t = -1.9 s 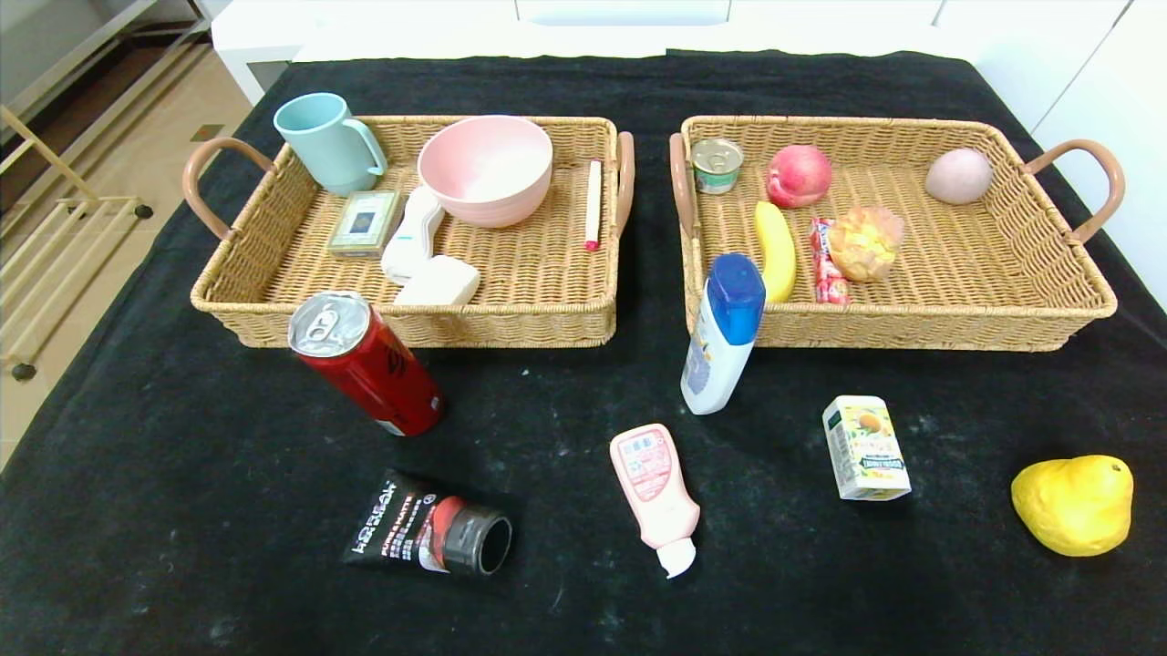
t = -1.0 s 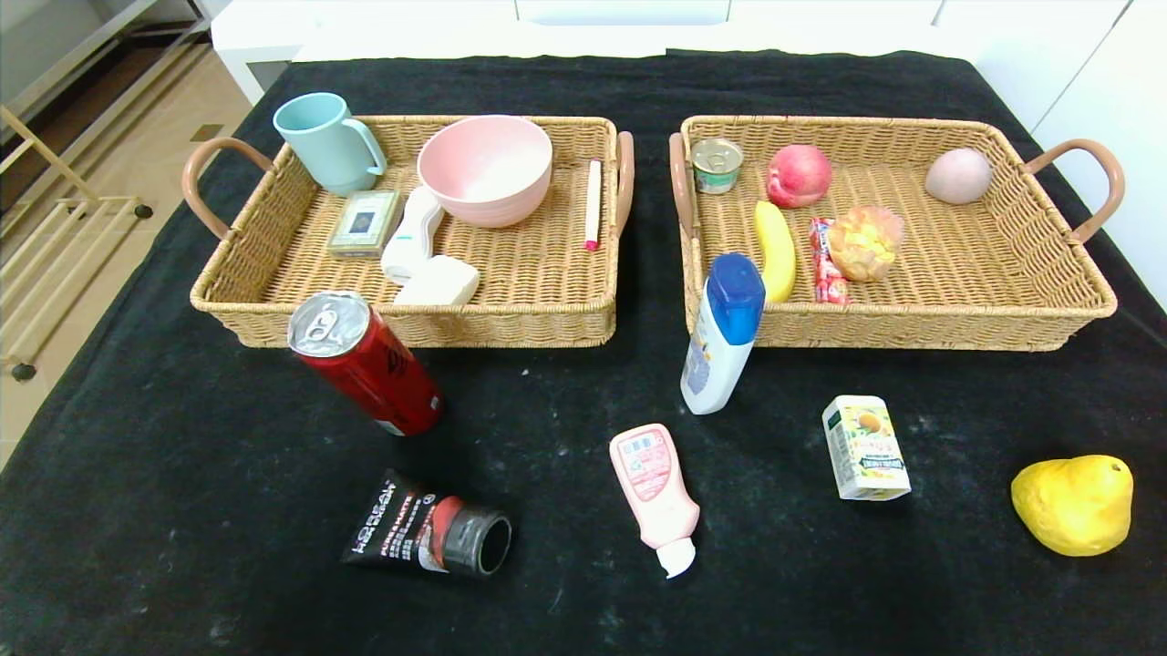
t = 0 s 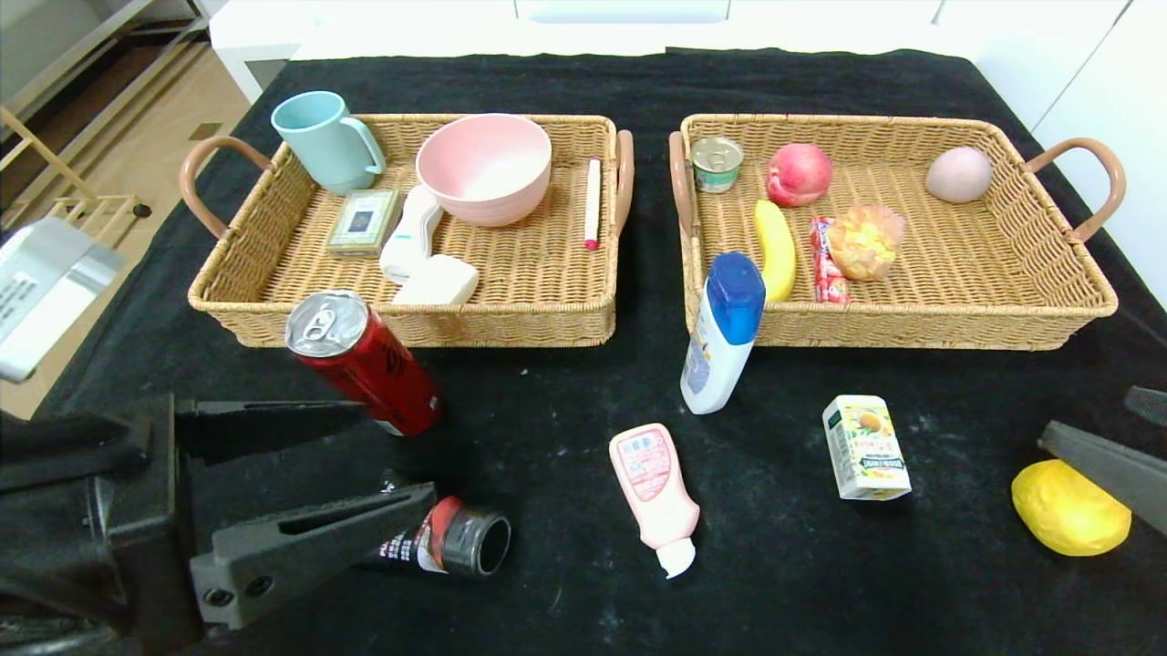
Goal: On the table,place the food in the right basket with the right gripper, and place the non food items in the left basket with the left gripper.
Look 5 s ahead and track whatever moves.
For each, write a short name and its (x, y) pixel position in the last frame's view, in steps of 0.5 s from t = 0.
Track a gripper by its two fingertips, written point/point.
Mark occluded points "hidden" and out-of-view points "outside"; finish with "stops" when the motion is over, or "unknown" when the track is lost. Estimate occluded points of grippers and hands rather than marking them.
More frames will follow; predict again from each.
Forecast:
left gripper: (368, 408)/(434, 488) (372, 407)/(440, 487) (348, 410)/(416, 496) (343, 409)/(411, 497) (338, 409)/(406, 498) (333, 408)/(401, 499) (329, 407)/(395, 499) (323, 405)/(387, 501) (316, 404)/(377, 503) (310, 402)/(371, 503) (307, 401)/(368, 503)
right gripper: (1041, 434)/(1127, 397) (997, 433)/(1094, 412) (1014, 457)/(1123, 443) (1024, 461)/(1126, 447) (1034, 465)/(1128, 451) (1042, 468)/(1129, 455) (1019, 463)/(1098, 447) (1000, 475)/(1078, 449) (994, 480)/(1067, 454) (1002, 484)/(1063, 461) (1005, 485)/(1061, 463)

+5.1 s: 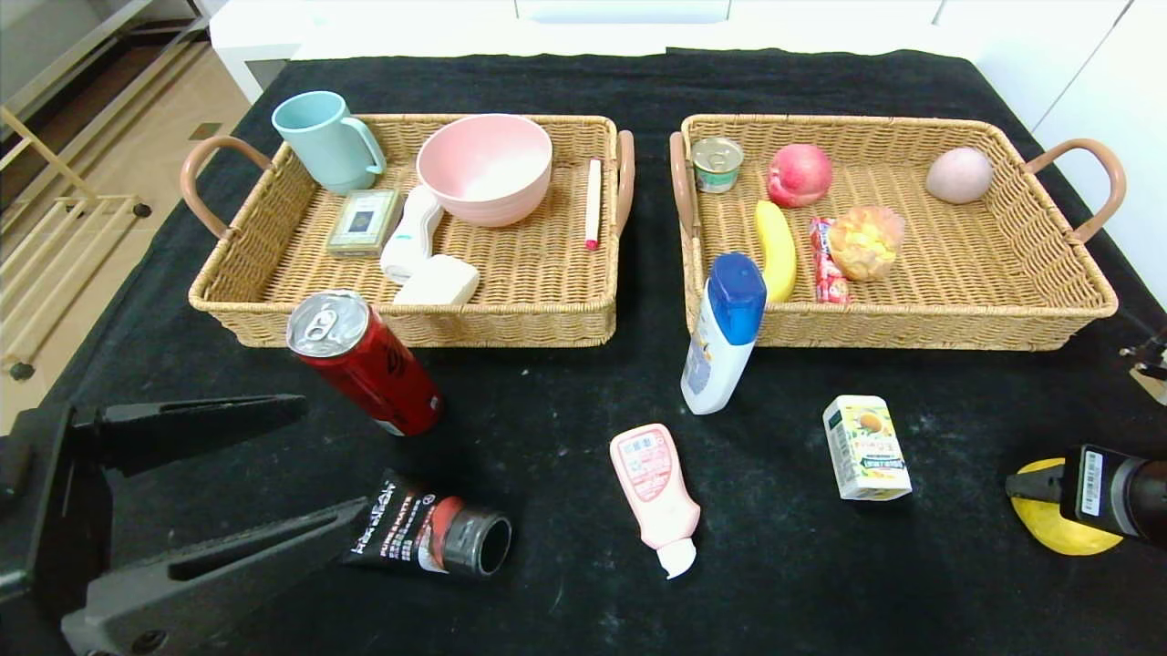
yellow pear: (1070, 505) (1084, 500) (1100, 436) (1081, 355) (1053, 291) (1025, 228) (987, 225) (946, 252) (979, 266) stops
right gripper: (1005, 485)/(1061, 463) (1018, 483)/(1075, 461) (1032, 423)/(1085, 405) (1015, 342)/(1068, 329) (991, 278)/(1041, 267) (966, 216)/(1014, 206) (933, 216)/(978, 203) (908, 219)/(949, 198) (908, 217)/(948, 193) (910, 244)/(952, 217) (878, 310)/(926, 283)

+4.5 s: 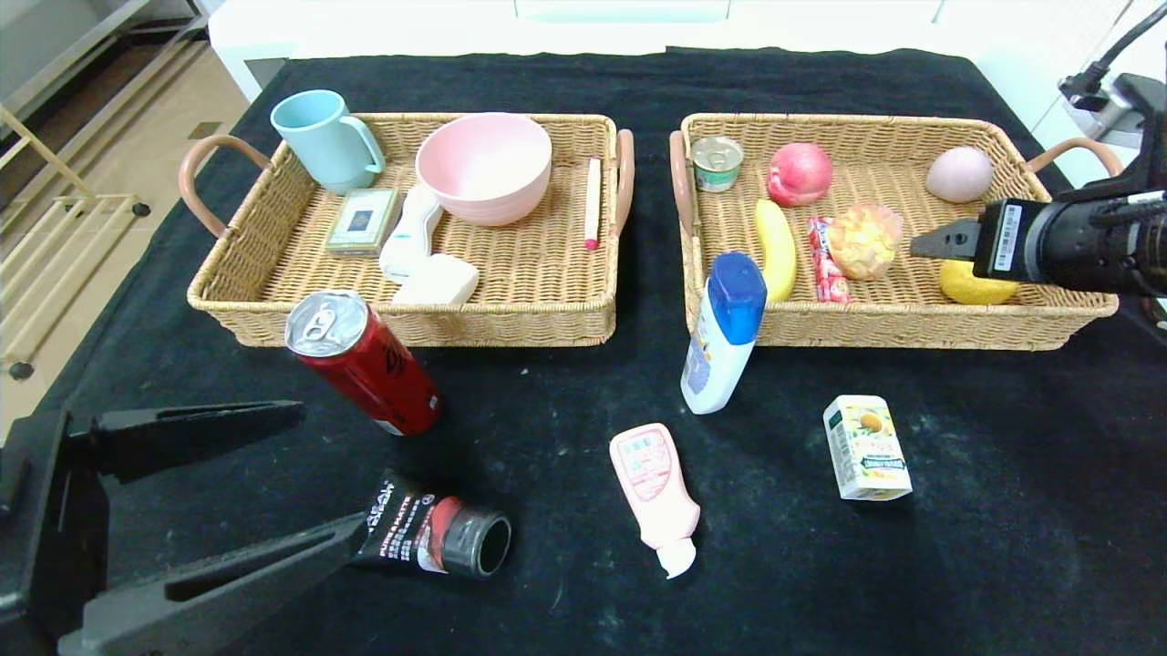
small drink carton: (866, 448) (866, 448) (866, 448) (866, 448) (866, 448) (867, 448) (872, 448) (876, 445) (903, 421) (964, 354) (979, 269)
right gripper: (910, 246)/(952, 219) (876, 315)/(924, 288) (842, 384)/(897, 357) (816, 433)/(876, 405) (807, 441)/(867, 410) (808, 445)/(864, 415) (828, 446)/(861, 425) (832, 444)/(865, 422) (856, 419)/(892, 400) (913, 348)/(955, 334) (932, 264)/(972, 253)

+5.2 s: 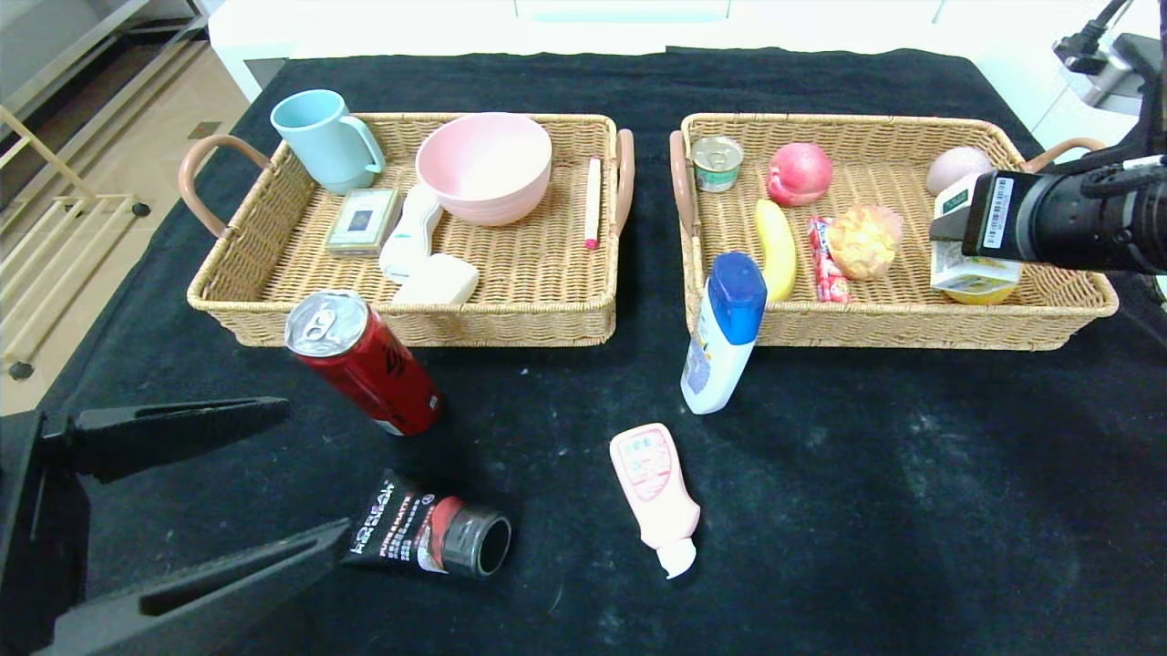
small drink carton: (974, 233) (963, 233) (939, 246) (913, 260) (904, 264) (904, 264) (904, 264) hidden hidden hidden hidden
right gripper: (930, 230)/(968, 219) (921, 226)/(960, 215) (910, 250)/(953, 232) (899, 276)/(947, 249) (888, 350)/(957, 319) (843, 408)/(935, 376) (759, 439)/(863, 399) (679, 402)/(775, 368) (647, 351)/(735, 329) (653, 331)/(736, 314) (673, 326)/(735, 313)

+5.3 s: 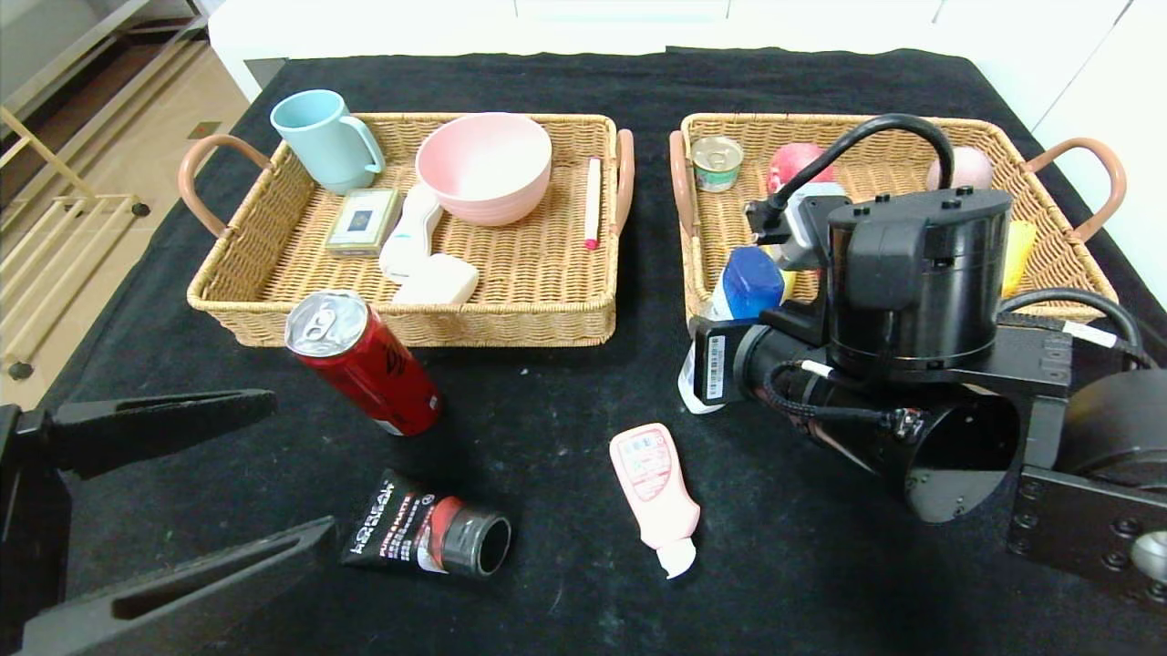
white bottle with blue cap: (729, 330) (728, 329) (738, 324) (705, 248) (672, 172) (641, 166) (611, 169) (583, 175) (573, 210) (582, 220) (592, 220)
right gripper: (689, 324)/(733, 313) (688, 326)/(734, 313) (698, 319)/(742, 308) (662, 245)/(710, 236) (625, 170)/(679, 164) (597, 164)/(648, 158) (571, 168)/(617, 161) (546, 171)/(590, 164) (535, 168)/(602, 157) (541, 180)/(617, 164) (564, 231)/(644, 209)

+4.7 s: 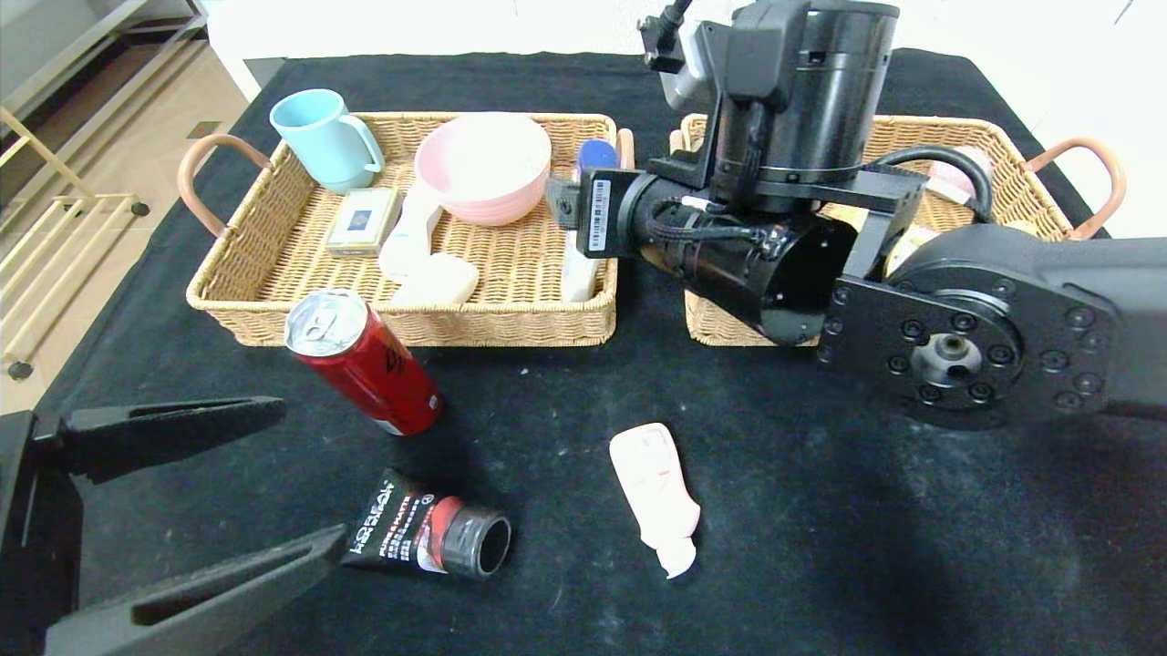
left gripper: (286, 403)/(346, 528) (286, 403)/(346, 531) (286, 404)/(346, 533) (287, 411)/(349, 539) (294, 417)/(359, 540) (297, 415)/(368, 530) (279, 417)/(365, 522) (253, 440)/(354, 541) (258, 489)/(352, 603) (329, 501)/(392, 642) (380, 501)/(435, 620)
right gripper: (545, 186)/(622, 168) (574, 253)/(654, 230) (608, 319)/(690, 284) (671, 407)/(733, 336) (738, 505)/(773, 399) (774, 570)/(797, 445) (789, 618)/(804, 483) (803, 612)/(818, 473) (826, 601)/(840, 457) (834, 600)/(847, 452) (837, 602)/(850, 450)

